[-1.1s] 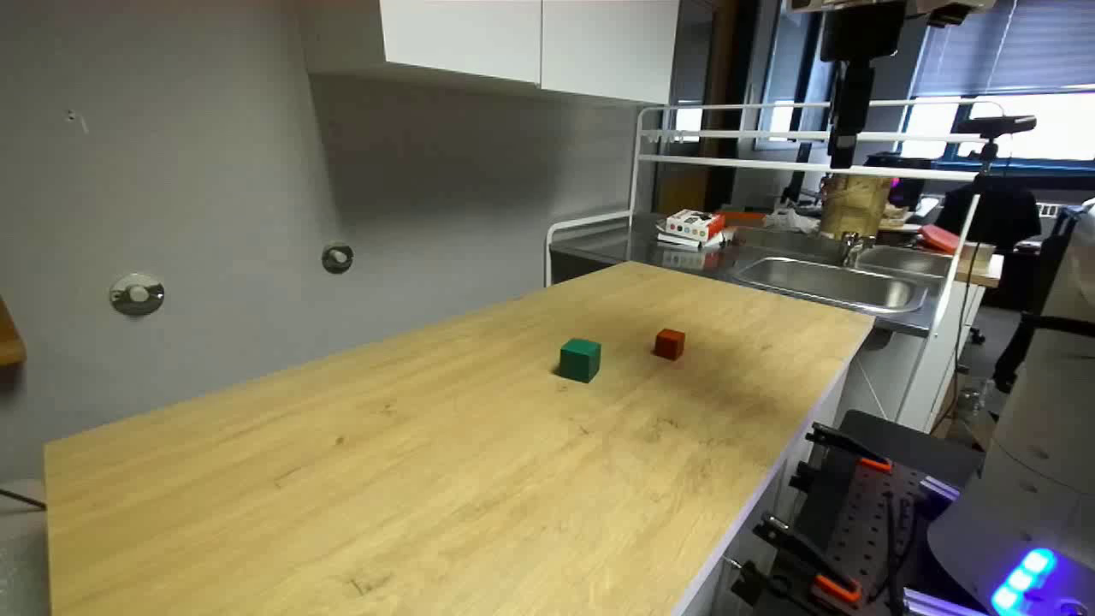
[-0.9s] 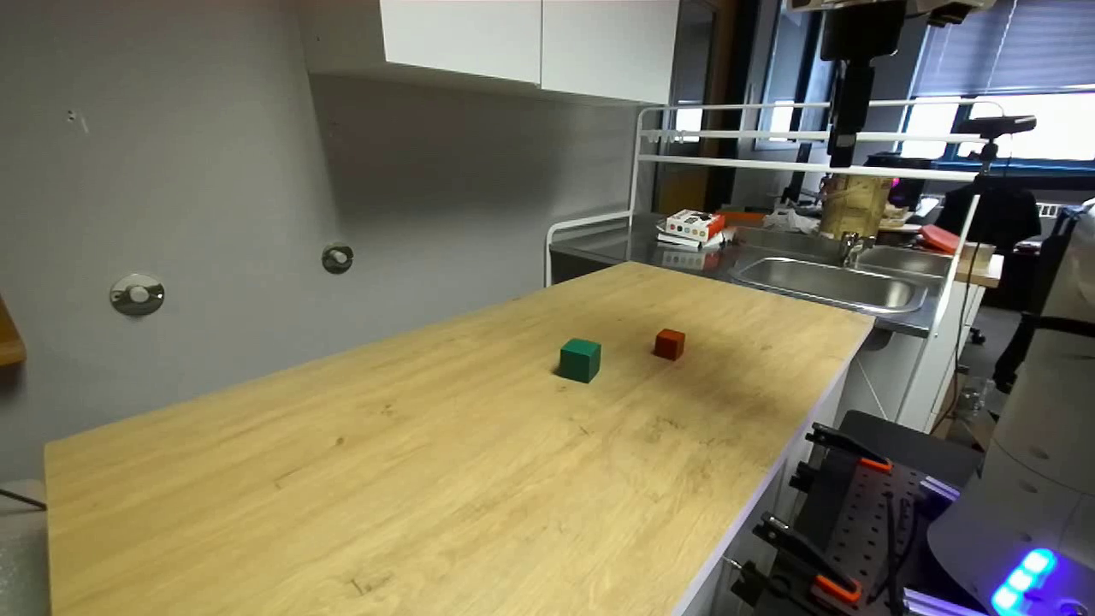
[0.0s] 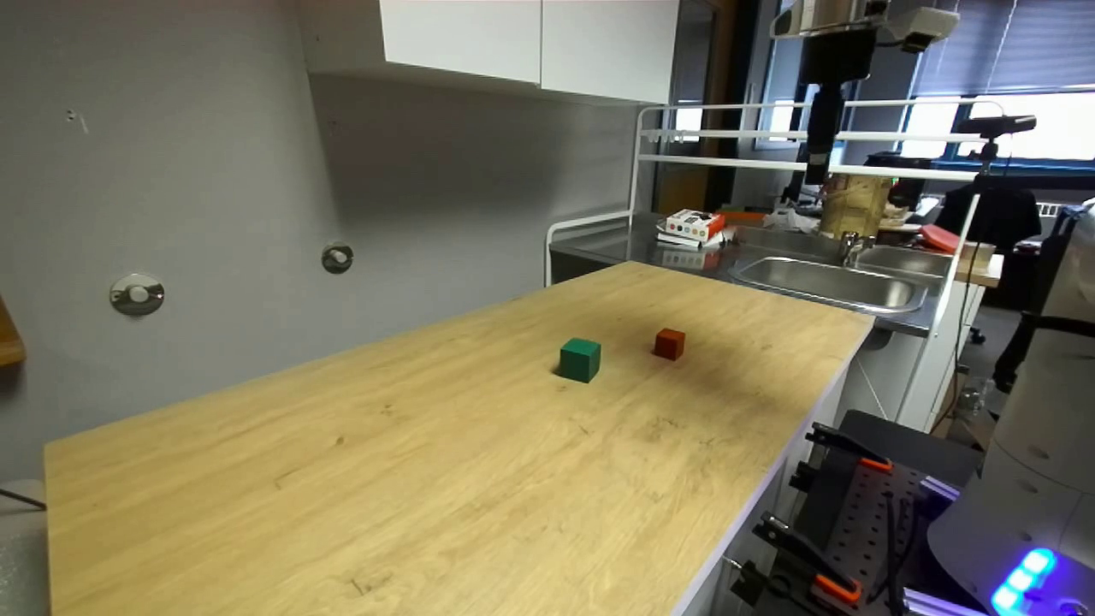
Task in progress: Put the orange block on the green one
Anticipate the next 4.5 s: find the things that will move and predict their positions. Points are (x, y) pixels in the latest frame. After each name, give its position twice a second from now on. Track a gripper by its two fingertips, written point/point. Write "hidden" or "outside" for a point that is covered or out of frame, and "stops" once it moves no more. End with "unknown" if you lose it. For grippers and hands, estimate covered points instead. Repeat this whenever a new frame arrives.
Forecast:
orange block: (669, 344) (669, 344) (669, 344) (669, 344) (669, 344) (670, 343) (661, 327) (638, 295) (610, 290) (594, 307)
gripper: (819, 172)/(815, 182) (756, 221)/(742, 229) (712, 266)/(696, 274) (695, 297)/(680, 308) (685, 324)/(671, 334) (673, 338)/(663, 345) (664, 332)/(657, 336) (638, 291)/(632, 295) (607, 285)/(603, 291) (589, 304)/(587, 310)

